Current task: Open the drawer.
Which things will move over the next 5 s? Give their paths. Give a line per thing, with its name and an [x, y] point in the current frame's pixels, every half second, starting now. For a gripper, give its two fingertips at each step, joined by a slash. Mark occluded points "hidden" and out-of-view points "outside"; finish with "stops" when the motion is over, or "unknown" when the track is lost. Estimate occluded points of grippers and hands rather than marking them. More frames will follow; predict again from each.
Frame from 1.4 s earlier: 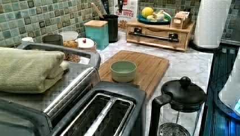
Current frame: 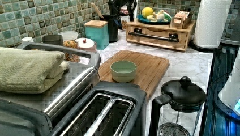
wooden drawer with black handle: [158, 34] [158, 34] [158, 34] [158, 34] [158, 34] [158, 34] [158, 34] [157, 35] [156, 36] [153, 39] [150, 42]
black robot gripper: [121, 29]/[132, 22] [127, 27]/[136, 20] [132, 25]/[141, 18] [138, 22]/[145, 16] [140, 29]/[146, 22] [143, 40]/[148, 31] [146, 47]/[151, 38] [144, 51]/[150, 42] [139, 52]/[147, 43] [133, 55]/[143, 46] [129, 60]/[139, 50]

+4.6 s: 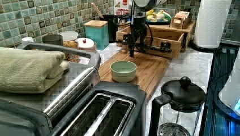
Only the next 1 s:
black robot gripper: [132, 57]/[142, 48] [129, 60]/[138, 51] [128, 61]/[138, 52]

